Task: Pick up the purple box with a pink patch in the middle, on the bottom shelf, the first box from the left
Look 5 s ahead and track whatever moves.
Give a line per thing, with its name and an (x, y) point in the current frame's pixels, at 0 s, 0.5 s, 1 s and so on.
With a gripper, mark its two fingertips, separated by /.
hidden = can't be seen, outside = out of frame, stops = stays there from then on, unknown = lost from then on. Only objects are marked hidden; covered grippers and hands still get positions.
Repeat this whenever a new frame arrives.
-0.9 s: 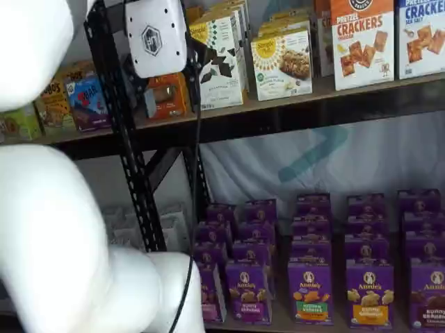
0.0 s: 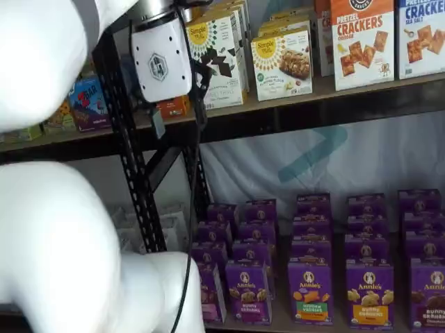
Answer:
gripper: (161, 132)/(199, 125) (164, 156)/(201, 151) (167, 185)/(202, 180) (170, 203)/(203, 202) (174, 227)/(206, 226) (178, 250)/(208, 251) (182, 267)/(211, 268) (187, 279)/(215, 279) (192, 288)/(219, 289) (191, 287)/(218, 288) (189, 286)/(214, 287)

